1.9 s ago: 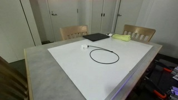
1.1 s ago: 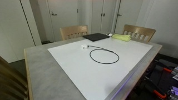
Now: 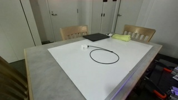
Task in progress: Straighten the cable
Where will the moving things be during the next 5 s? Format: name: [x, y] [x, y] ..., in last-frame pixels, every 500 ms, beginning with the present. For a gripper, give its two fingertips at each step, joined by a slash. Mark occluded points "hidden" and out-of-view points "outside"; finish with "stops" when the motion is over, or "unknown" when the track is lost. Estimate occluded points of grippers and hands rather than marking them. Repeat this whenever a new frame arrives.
gripper: [113, 1]/[105, 1] [97, 16]/[94, 17] [95, 18]/[91, 20] [95, 20]/[92, 22] [91, 24]/[91, 26] [87, 28]/[89, 30] [87, 31]/[90, 33] [84, 31]/[88, 33] [81, 33]/[86, 38] [83, 36]/[88, 40] [84, 37]/[89, 41]

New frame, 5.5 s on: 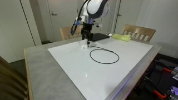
white charger block: [85, 47] [85, 47] [85, 47] [85, 47] [85, 47] [85, 47] [85, 46] [88, 39] [89, 39] [94, 37] [100, 36]
gripper: [83, 40]/[88, 44] [82, 43]/[88, 47] [82, 45]/[87, 49] [82, 45]/[87, 49] [82, 45]/[87, 49] [83, 47]/[86, 50] [83, 46]/[86, 49] [86, 39]/[88, 42] [86, 40]/[88, 42] [94, 36]/[94, 39] [97, 36]/[97, 39]

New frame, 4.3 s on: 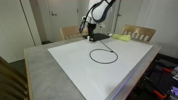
black cable: [103, 53] [105, 52] [106, 53] [107, 53] [109, 54] [110, 55] [110, 57] stops
white charger block: [90, 38] [97, 36] [102, 36] [107, 36] [111, 37] [118, 39] [122, 41] [124, 43] [125, 43] [127, 44] [128, 44]
gripper: [89, 38]/[90, 41] [98, 35]/[98, 38] [101, 36]/[100, 39] [105, 36]/[104, 39] [112, 37]/[110, 40] [119, 38]/[116, 41] [126, 42]/[121, 44] [127, 43]/[122, 45] [128, 44]/[124, 45] [129, 45]/[124, 45] [131, 45]/[126, 45]

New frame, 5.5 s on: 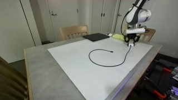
gripper: [133, 45]/[128, 46] [139, 46]/[131, 46] [138, 40]/[128, 43] [132, 35]/[124, 40] [126, 36]/[120, 42] [125, 38]/[119, 41] [125, 38]/[120, 39] [124, 38]/[119, 39] [117, 39]/[113, 38] [116, 39]/[114, 40] [115, 41]/[114, 42]

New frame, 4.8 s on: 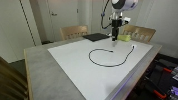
gripper: [116, 40]/[114, 41] [114, 43]/[113, 45] [112, 46]/[111, 48] [111, 48]/[109, 50] [110, 48]/[109, 51] [110, 49]/[109, 52] [110, 49]/[109, 50] [111, 49]/[109, 52] [112, 50]/[110, 53] [112, 51]/[111, 53] [112, 52]/[111, 52]

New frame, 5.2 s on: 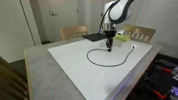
black cable: [110, 57] [110, 57] [109, 57] [107, 57] [105, 59] [103, 61] [102, 64] [101, 64] [98, 65] [97, 66] [96, 67]
gripper: [110, 51]/[110, 51] [110, 51]/[110, 51] [111, 50]/[111, 51] [101, 48]/[102, 49] [100, 49]/[100, 49] [92, 51]/[93, 51] [89, 51]/[90, 52] [86, 50]/[87, 51] [74, 52]/[75, 52] [67, 54]/[68, 55] [61, 54]/[63, 55]

